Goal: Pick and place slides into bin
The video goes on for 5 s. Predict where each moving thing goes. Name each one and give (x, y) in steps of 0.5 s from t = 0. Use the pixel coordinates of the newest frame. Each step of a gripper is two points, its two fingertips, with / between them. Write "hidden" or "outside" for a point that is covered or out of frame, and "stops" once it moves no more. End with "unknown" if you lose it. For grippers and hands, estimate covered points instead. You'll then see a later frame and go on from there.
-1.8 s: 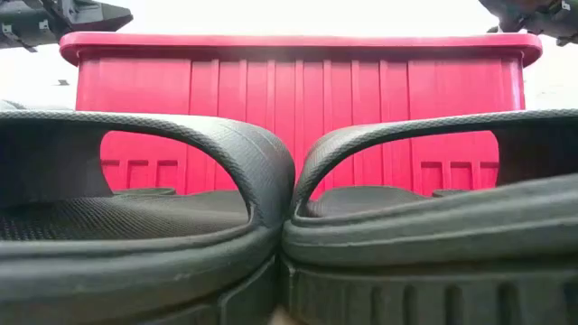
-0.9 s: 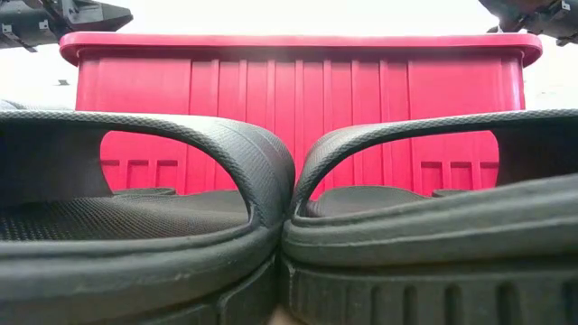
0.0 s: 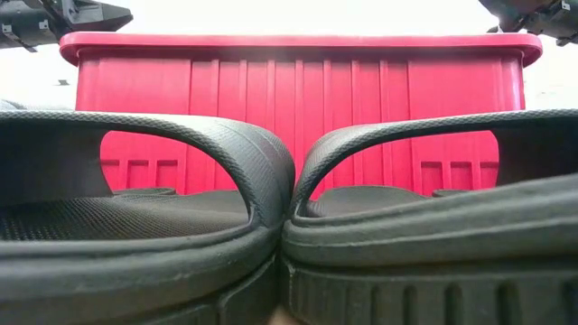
robot's left gripper: (132, 12)/(130, 9) (132, 12)/(130, 9) (132, 12)/(130, 9) (132, 12)/(130, 9) (132, 12)/(130, 9) (131, 12)/(130, 9) (132, 13)/(130, 10) (133, 25)/(131, 23) (133, 26)/(131, 24) (134, 33)/(132, 30) (134, 39)/(132, 37)

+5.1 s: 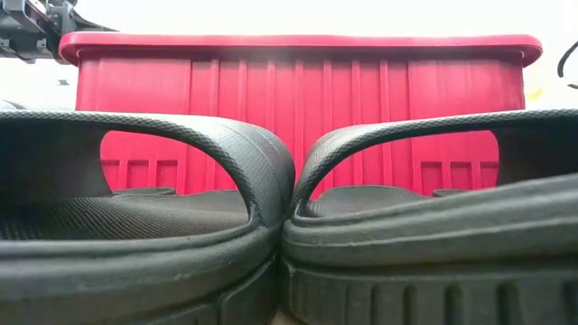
black slide sandal: hidden hidden hidden hidden hidden (574, 34) hidden hidden (388, 32) hidden hidden
robot's right gripper: outside outside outside outside outside outside outside outside outside (377, 59)/(377, 60) (397, 78)/(396, 78)

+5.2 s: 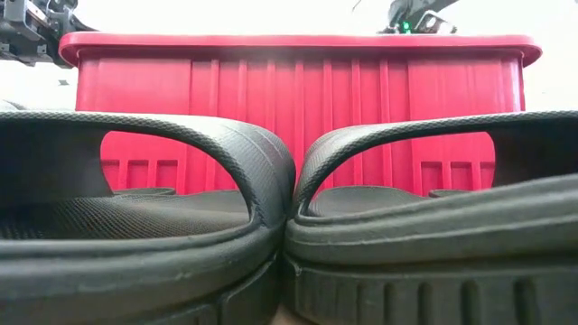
robot's right gripper: (408, 93)/(408, 94) (406, 130)/(406, 130) (404, 157)/(404, 157) (398, 168)/(396, 171) (403, 176)/(400, 183) (402, 173)/(399, 179) (401, 169)/(395, 179) (398, 158)/(392, 166) (345, 137)/(344, 138) (368, 171)/(368, 171) (380, 187)/(380, 187)

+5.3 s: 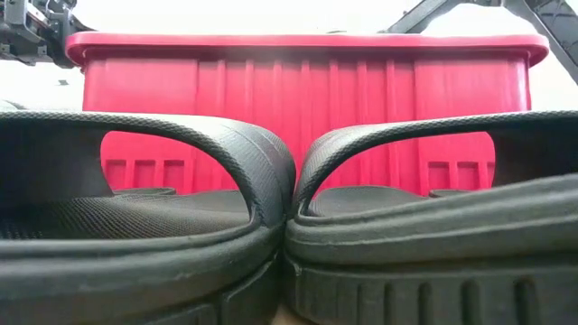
robot's right gripper: (386, 188)/(386, 188) (381, 173)/(381, 173) outside outside outside outside outside outside outside outside outside

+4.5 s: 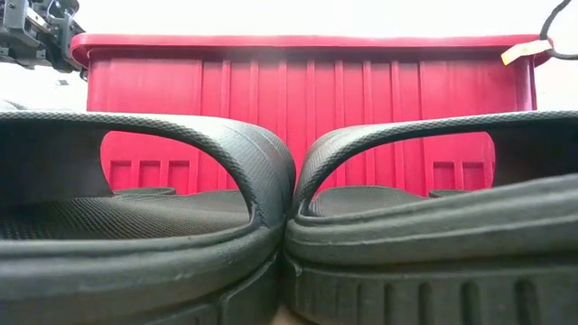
robot's right gripper: outside outside outside outside outside (400, 27)/(400, 27) (371, 90)/(370, 90) (347, 128)/(347, 128) (353, 152)/(353, 152) (366, 167)/(366, 168) (370, 176)/(370, 177)

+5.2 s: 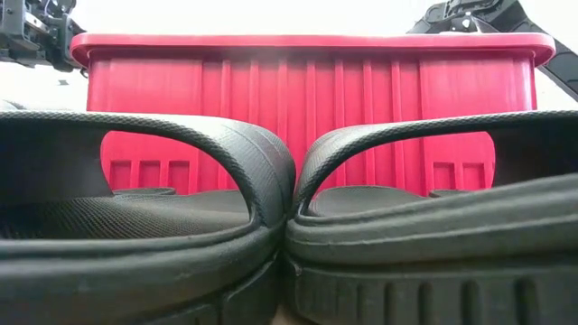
robot's left gripper: (133, 56)/(131, 55) (133, 56)/(131, 55) (133, 56)/(131, 55) (133, 56)/(131, 55) (133, 56)/(131, 55) (133, 57)/(131, 55) (133, 57)/(131, 55) (134, 53)/(132, 51) (130, 0)/outside outside outside
robot's right gripper: (369, 178)/(369, 179) (374, 181)/(371, 191) (354, 151)/(351, 158) (348, 133)/(348, 134) (369, 151)/(369, 151) (376, 187)/(376, 187) (382, 186)/(382, 186) (340, 48)/(340, 48) outside outside outside

